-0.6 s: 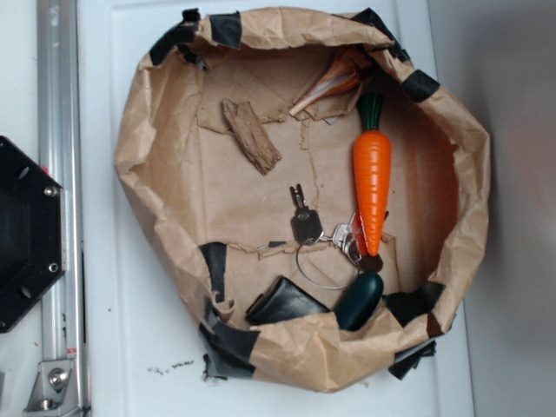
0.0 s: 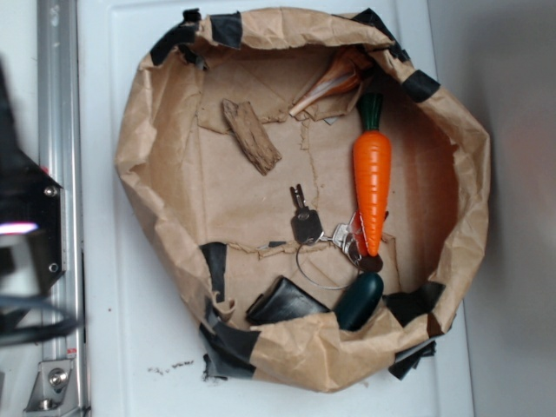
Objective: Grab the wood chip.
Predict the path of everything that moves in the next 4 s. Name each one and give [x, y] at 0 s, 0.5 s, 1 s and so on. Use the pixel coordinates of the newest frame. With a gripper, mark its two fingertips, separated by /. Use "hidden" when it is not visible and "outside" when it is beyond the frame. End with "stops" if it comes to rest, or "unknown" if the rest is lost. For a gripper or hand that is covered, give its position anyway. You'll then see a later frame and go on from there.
robot gripper: outside outside [219, 139]/[287, 111] [219, 139]/[287, 112] [220, 140]/[287, 112] [222, 141]/[287, 113] [226, 141]/[288, 113] [229, 144]/[281, 120] [238, 142]/[264, 129]

